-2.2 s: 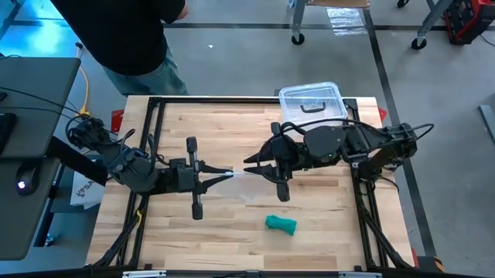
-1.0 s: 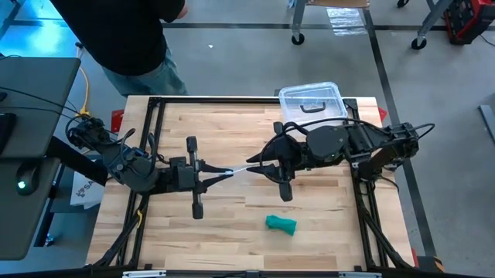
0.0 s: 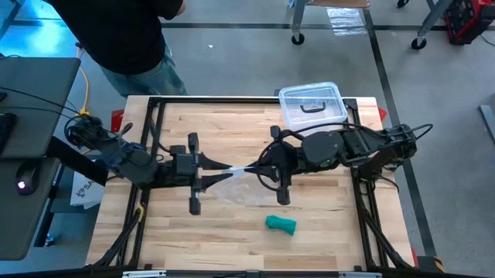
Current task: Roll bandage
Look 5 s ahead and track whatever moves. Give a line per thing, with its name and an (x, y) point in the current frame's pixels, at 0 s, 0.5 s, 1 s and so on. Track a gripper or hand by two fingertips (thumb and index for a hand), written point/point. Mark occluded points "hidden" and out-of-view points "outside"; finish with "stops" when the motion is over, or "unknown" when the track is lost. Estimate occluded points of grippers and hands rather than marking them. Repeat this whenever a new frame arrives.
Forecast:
clear plastic zip bag: (242, 186) (240, 184) (237, 183) (235, 182) (234, 181) (232, 180) (232, 179) (231, 177) (230, 176) stops
robot's left gripper: (233, 169)/(233, 174) (228, 166)/(228, 168) (234, 161)/(234, 168) (225, 160)/(225, 161) (231, 148)/(230, 160) (234, 152)/(234, 155) (234, 157)/(234, 157) stops
robot's right gripper: (245, 170)/(245, 169) (246, 169)/(246, 169) (245, 167)/(245, 167) (245, 166)/(245, 166) (245, 162)/(245, 162) (245, 165)/(245, 165) (245, 163)/(245, 163) (241, 163)/(241, 149) (232, 163)/(232, 158) stops

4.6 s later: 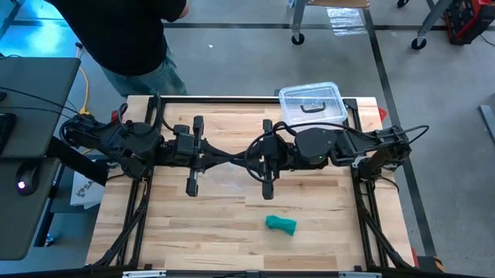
clear plastic zip bag: (229, 175) (227, 174) (225, 173) (224, 172) (223, 172) (223, 171) (222, 171) (220, 169) stops
robot's left gripper: (232, 158)/(232, 158) (231, 158)/(231, 158) (227, 155)/(227, 155) (227, 153)/(227, 153) (227, 152)/(227, 152) (227, 152)/(227, 152) (227, 152)/(227, 152) (221, 148)/(221, 148) (215, 143)/(215, 143) (215, 144)/(215, 144) (215, 150)/(215, 150)
robot's right gripper: (232, 161)/(233, 159) (234, 164)/(235, 161) (241, 162)/(241, 156) (233, 156)/(234, 147) (229, 154)/(229, 150) (229, 153)/(229, 152) (231, 158)/(232, 156) (236, 162)/(237, 161) (246, 166)/(246, 165) (253, 170)/(253, 169) (253, 163)/(253, 151)

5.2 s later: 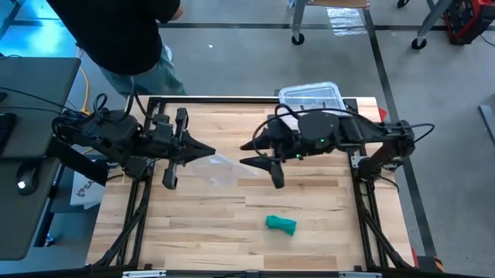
clear plastic zip bag: (220, 169) (220, 170) (221, 171) (220, 172) (219, 172) (218, 169) (220, 170) (243, 153) (267, 137) (243, 113) (239, 104)
human hand: outside outside outside outside outside outside outside outside outside (144, 51)/(151, 59) (91, 38)/(97, 46)
robot's left gripper: (215, 152)/(215, 152) (215, 152)/(215, 152) (215, 152)/(215, 152) (215, 152)/(215, 152) (215, 152)/(215, 152) (215, 152)/(215, 152) (215, 152)/(215, 152) (230, 139)/(230, 142) (220, 130)/(222, 138) (241, 131)/(244, 139) (241, 113)/(247, 125)
robot's right gripper: (242, 162)/(242, 150) (234, 165)/(234, 156) (235, 160)/(235, 151) (232, 167)/(231, 158) (232, 165)/(232, 156) (231, 163)/(231, 154) (231, 156)/(233, 147) (236, 169)/(236, 169) (256, 152)/(256, 152) (245, 125)/(245, 125) (241, 117)/(241, 117)

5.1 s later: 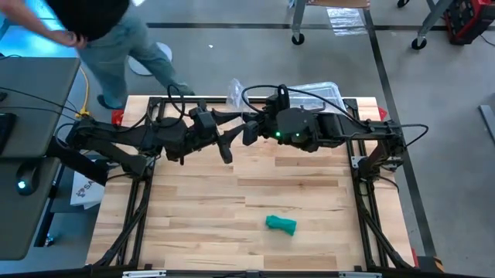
clear plastic zip bag: (240, 103) (246, 110) (248, 120) (250, 129) (250, 135) (247, 135) (244, 135) (241, 139) (238, 142) stops
human hand: (78, 35)/(84, 43) (31, 25)/(35, 32) outside outside outside outside outside outside outside outside outside
robot's left gripper: (242, 114)/(247, 124) (232, 112)/(233, 113) (229, 119)/(229, 120) (238, 138)/(238, 138) (240, 147)/(240, 147) (243, 150)/(243, 150) (242, 150)/(242, 150) (244, 160)/(244, 160) (239, 170)/(239, 170) (230, 148)/(230, 148) (232, 153)/(232, 153)
robot's right gripper: (240, 116)/(240, 116) (245, 121)/(245, 121) (259, 121)/(259, 121) (258, 140)/(264, 136) (251, 174)/(256, 162) (241, 157)/(241, 156) (256, 152)/(256, 152) (244, 152)/(244, 152) (240, 156)/(246, 147) (245, 154)/(256, 143) (243, 164)/(250, 147)

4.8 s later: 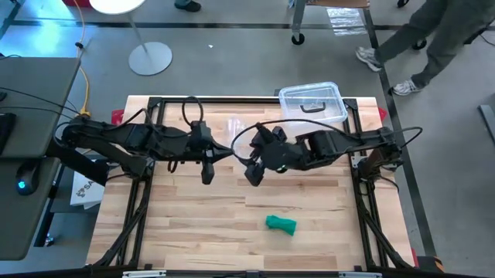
clear plastic zip bag: (238, 139) (236, 146) (234, 153) (235, 158) (240, 159) (245, 160) (243, 159) (242, 157) (240, 152) (239, 152) (244, 160)
green rolled bandage: (282, 225) (282, 225) (282, 225) (277, 220) (263, 204) (251, 189) (252, 182) (251, 176) (244, 171) (240, 152) (242, 165)
robot's left gripper: (232, 152)/(232, 152) (231, 152)/(231, 152) (226, 158)/(226, 158) (225, 160)/(225, 160) (227, 162)/(227, 162) (237, 167)/(237, 167) (239, 170)/(239, 170) (248, 175)/(248, 175) (248, 177)/(248, 177) (245, 176)/(245, 176) (245, 165)/(245, 165)
robot's right gripper: (241, 159)/(251, 146) (255, 191)/(258, 173) (285, 242)/(287, 226) (283, 229)/(286, 220) (275, 223)/(275, 221) (258, 194)/(259, 193) (268, 188)/(269, 187) (259, 183)/(260, 182) (251, 182)/(251, 181) (245, 164)/(248, 161) (245, 170)/(253, 164)

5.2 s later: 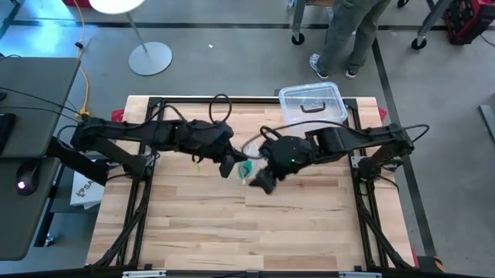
clear plastic zip bag: (247, 163) (248, 164) (241, 178) (234, 188) (245, 184) (275, 157) (284, 129) (285, 112) (295, 99) (283, 97) (290, 106)
green rolled bandage: (245, 168) (246, 165) (239, 178) (232, 188) (244, 184) (271, 156) (278, 130) (275, 114) (292, 97) (280, 96) (287, 105)
robot's left gripper: (245, 160)/(245, 160) (244, 161)/(244, 161) (230, 177)/(230, 177) (231, 183)/(231, 183) (233, 181)/(233, 181) (228, 169)/(228, 175) (255, 127)/(255, 137) (265, 130)/(267, 142) (292, 121)/(285, 127) (298, 116)/(291, 118) (291, 114)/(291, 114)
robot's right gripper: (248, 181)/(255, 174) (252, 174)/(260, 167) (265, 199)/(263, 184) (255, 182)/(250, 169) (249, 180)/(248, 178) (279, 149)/(279, 149) (304, 114)/(304, 114) (302, 100)/(302, 100) (305, 94)/(305, 94) (289, 96)/(289, 96) (300, 96)/(300, 96)

